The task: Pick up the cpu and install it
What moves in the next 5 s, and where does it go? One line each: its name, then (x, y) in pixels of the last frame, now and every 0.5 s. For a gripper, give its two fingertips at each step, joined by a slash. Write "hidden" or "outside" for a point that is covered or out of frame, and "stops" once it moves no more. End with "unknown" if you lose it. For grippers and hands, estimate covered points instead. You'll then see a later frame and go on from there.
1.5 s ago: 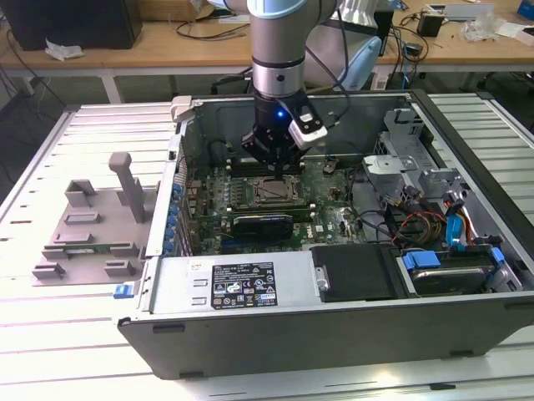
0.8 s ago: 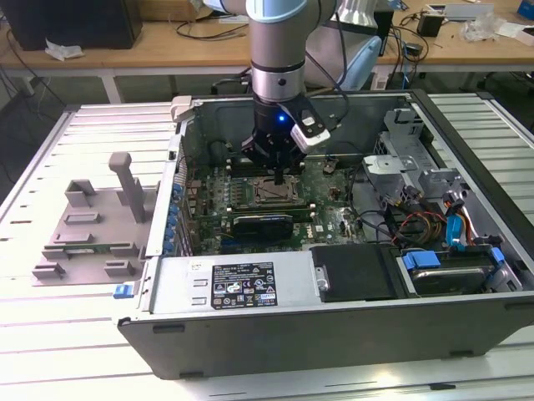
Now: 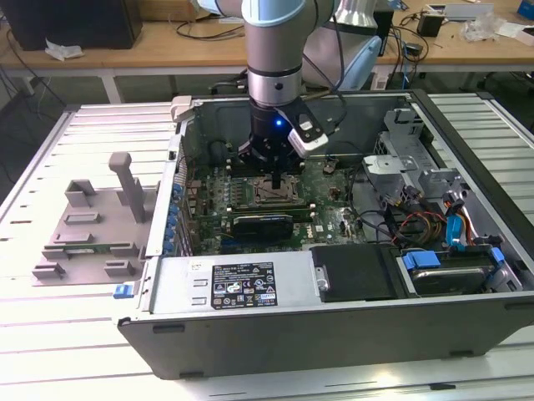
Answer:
gripper: (276, 186)/(275, 186) (276, 185)/(275, 185) (276, 180)/(276, 180) (276, 179)/(276, 179) (276, 179)/(276, 179) (276, 179)/(276, 179) (277, 187)/(277, 187) (278, 194)/(277, 194) (275, 197)/(274, 197) stops

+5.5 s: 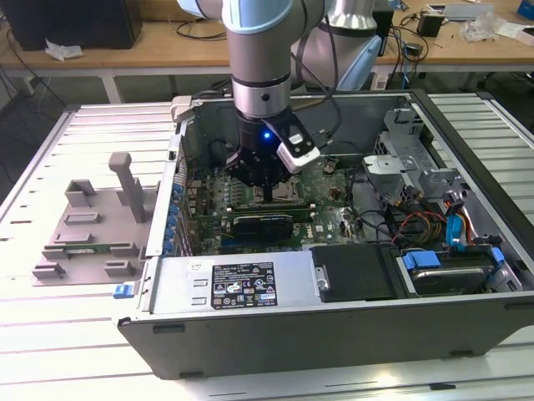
gripper: (267, 199)/(267, 199) (264, 200)/(264, 200) (263, 196)/(263, 196) (262, 197)/(261, 197) (261, 200)/(261, 200) (258, 203)/(257, 203) stops

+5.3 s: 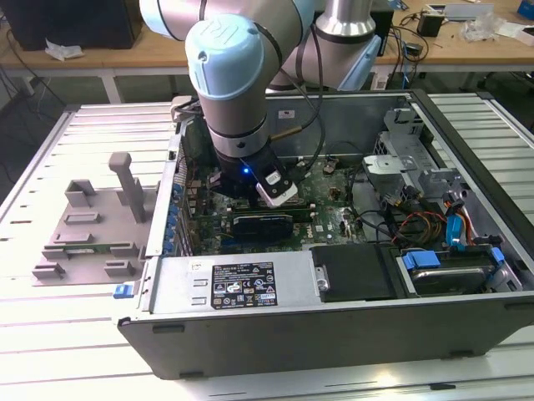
gripper: (254, 202)/(253, 202) (252, 202)/(252, 202) (250, 203)/(250, 203) (248, 203)/(248, 203) (248, 197)/(248, 197) (250, 196)/(250, 196) (266, 196)/(266, 196) (274, 193)/(273, 193) (274, 185)/(273, 185) stops

